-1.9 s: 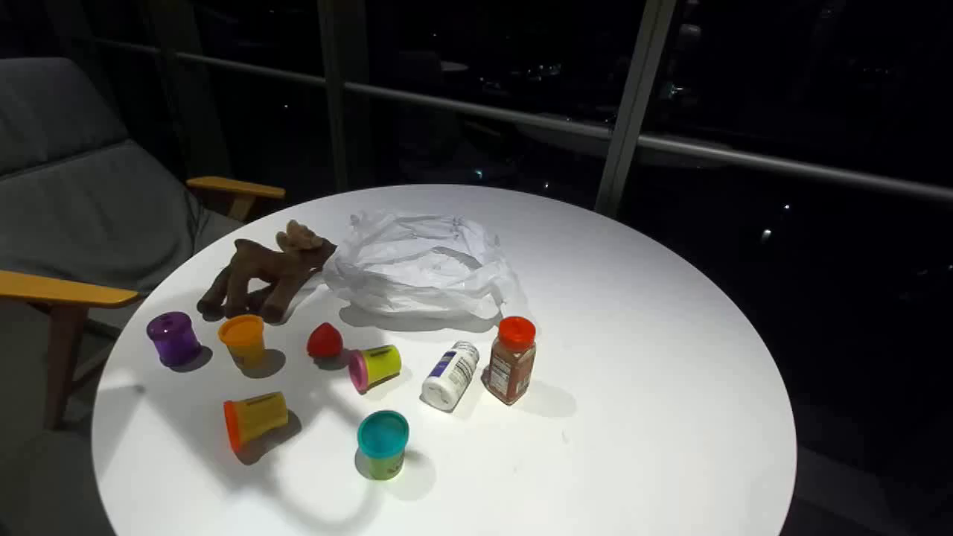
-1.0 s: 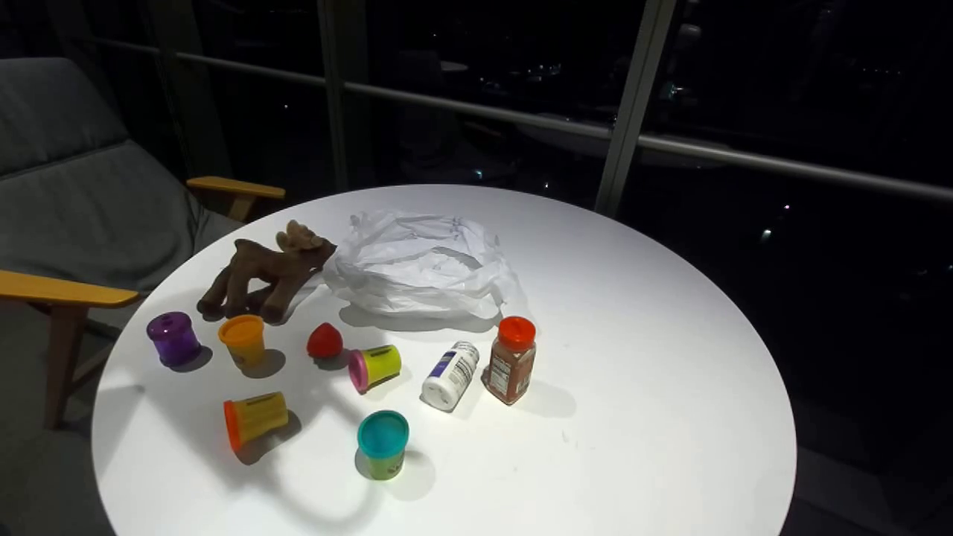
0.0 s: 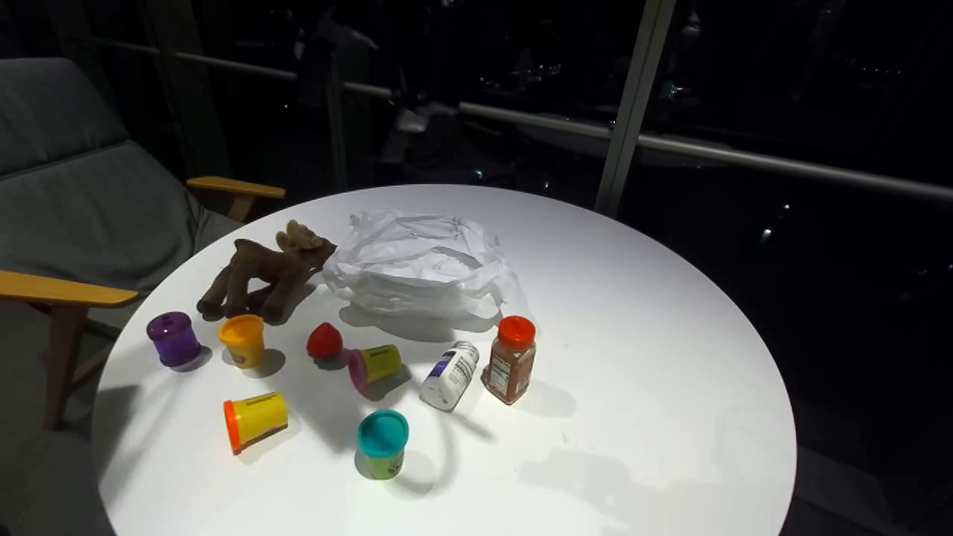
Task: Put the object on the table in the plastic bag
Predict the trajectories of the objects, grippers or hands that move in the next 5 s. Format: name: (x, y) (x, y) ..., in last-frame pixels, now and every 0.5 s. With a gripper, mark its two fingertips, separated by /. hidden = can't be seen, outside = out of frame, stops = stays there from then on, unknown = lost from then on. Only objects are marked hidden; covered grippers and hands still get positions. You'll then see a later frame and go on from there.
spice jar with red lid: (511, 360) (511, 360) (511, 360) (511, 360) (518, 355) (510, 312) (447, 243) (431, 251) (440, 268) stops
gripper: (391, 162)/(316, 110) (484, 291)/(422, 245) (538, 351)/(480, 307) (547, 369)/(492, 328) (540, 362)/(510, 340) (541, 302)/(512, 284) (463, 217)/(436, 206) (445, 243)/(420, 234) (459, 268)/(431, 259) (477, 234)/(430, 217) (482, 237)/(426, 215)

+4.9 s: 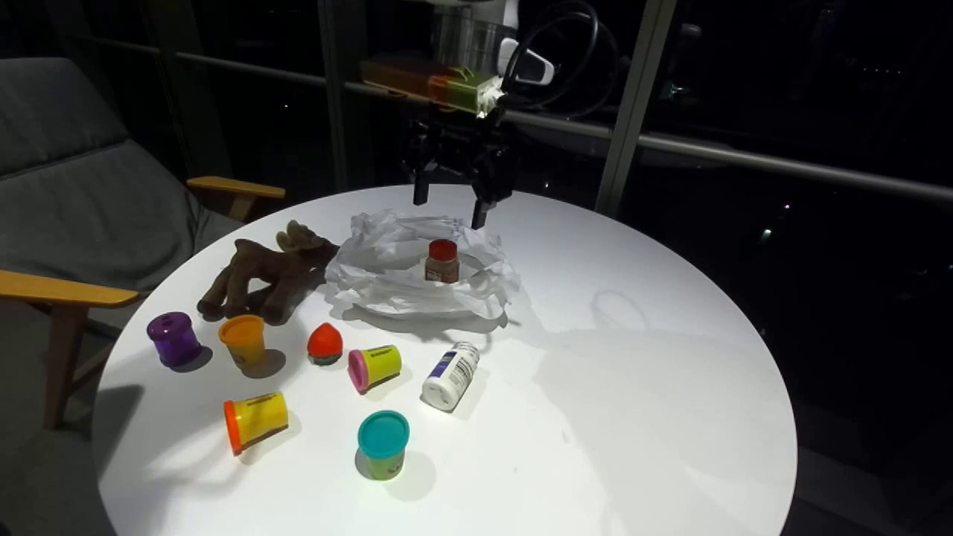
white pill bottle: (450, 375) (450, 375) (450, 375) (450, 375) (450, 375) (454, 378) (456, 370) (422, 283) (386, 225) (363, 229) (373, 265)
gripper: (478, 228)/(424, 207) (503, 323)/(437, 291) (470, 376)/(409, 336) (478, 378)/(422, 344) (503, 380)/(445, 349) (494, 403)/(436, 372) (476, 400)/(444, 383) (470, 322)/(438, 307) (383, 227)/(353, 214) (382, 241)/(355, 230) (396, 280)/(371, 268)

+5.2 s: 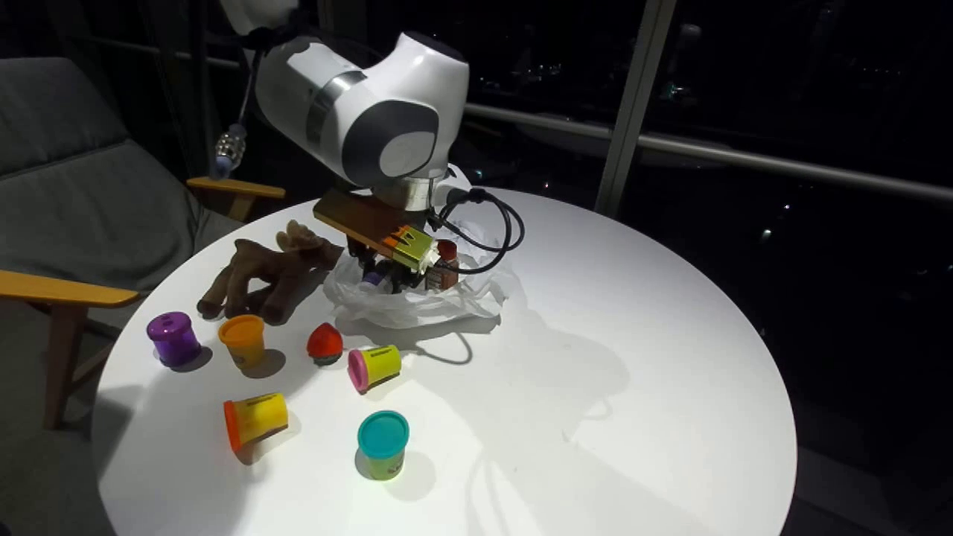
yellow dough tub with pink lid: (374, 368) (374, 368) (374, 368) (374, 368) (374, 368) (374, 368) (374, 368) (374, 368) (374, 369) (375, 373) (373, 338)
gripper: (394, 296)/(368, 282) (388, 299)/(362, 285) (390, 275)/(365, 262) (405, 277)/(368, 257) (415, 249)/(368, 222) (406, 267)/(360, 229) (404, 315)/(361, 271) (411, 367)/(374, 320) (391, 392)/(355, 344) (390, 403)/(360, 363) (385, 385)/(368, 363)

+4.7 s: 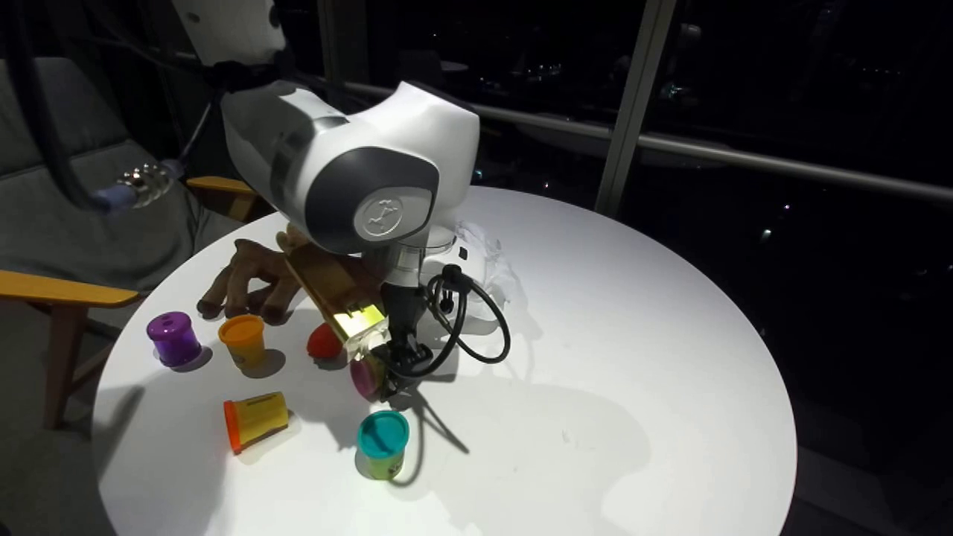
yellow dough tub with pink lid: (375, 374) (371, 321) (368, 267) (375, 224) (414, 236) (414, 265) hidden hidden hidden hidden hidden
gripper: (388, 396)/(364, 366) (386, 370)/(369, 349) (364, 264)/(346, 249) (393, 233)/(373, 223) (435, 239)/(411, 228) (463, 225)/(423, 206) (491, 204)/(453, 176) (511, 311)/(477, 265) (454, 424)/(424, 358) (422, 430)/(391, 365) (410, 461)/(380, 395)

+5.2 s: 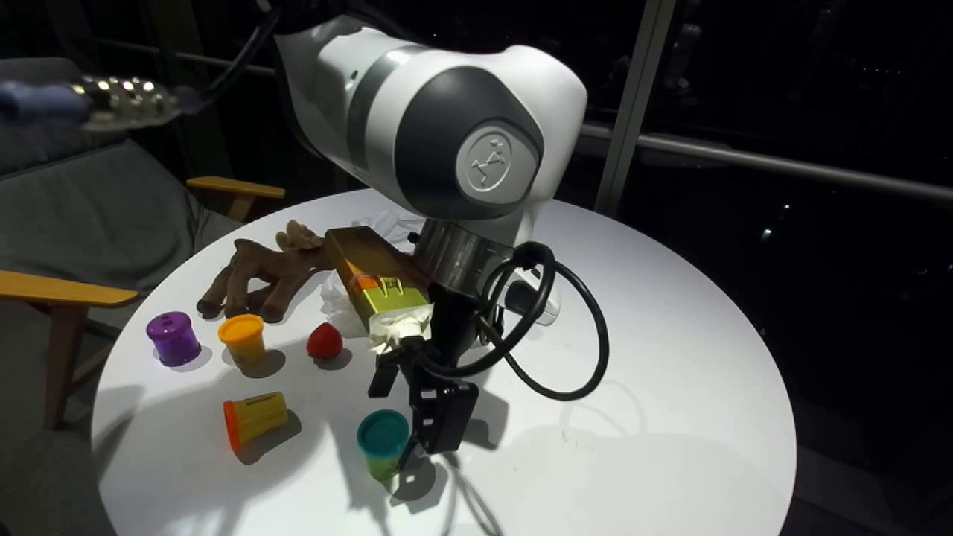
yellow dough tub with teal lid: (383, 444) (383, 444) (391, 378) (400, 308) (407, 260) (407, 276) (407, 291) stops
gripper: (409, 469)/(378, 402) (401, 477)/(367, 412) (393, 461)/(373, 425) (420, 406)/(399, 375) (405, 239)/(383, 220) (396, 274)/(377, 257) (418, 306)/(397, 289) (437, 264)/(401, 238) (412, 255)/(375, 224) (339, 374)/(306, 323) (306, 411)/(262, 356)

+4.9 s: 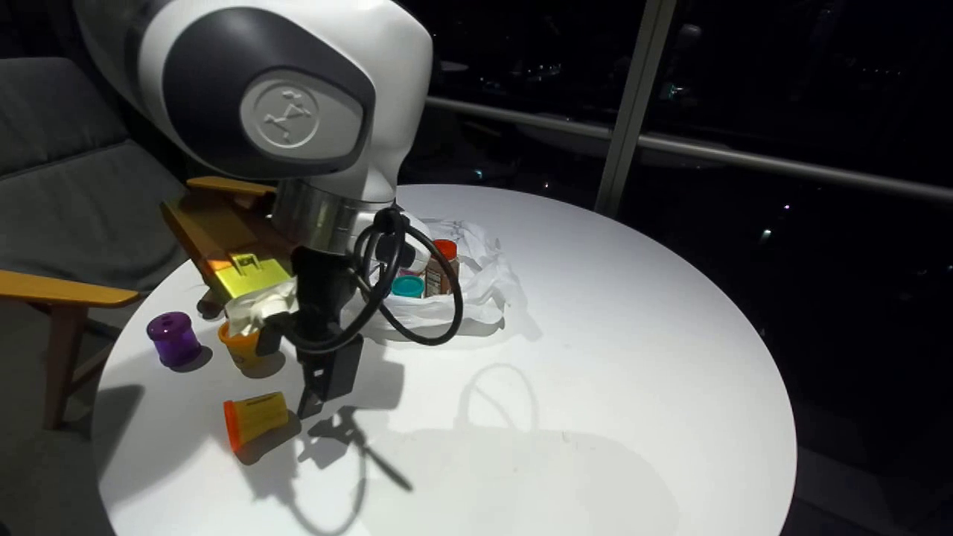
yellow dough tub with red-orange lid: (255, 421) (255, 421) (255, 421) (256, 420) (275, 406) (324, 300) (370, 223) (421, 222) (460, 240) (457, 239) (458, 254)
gripper: (308, 413)/(267, 357) (291, 418)/(243, 365) (267, 432)/(222, 381) (278, 437)/(243, 396) (297, 423)/(279, 401) (348, 318)/(330, 301) (393, 213)/(376, 200) (437, 227)/(420, 216) (482, 240)/(464, 231) (477, 240)/(459, 231) (469, 250)/(435, 232)

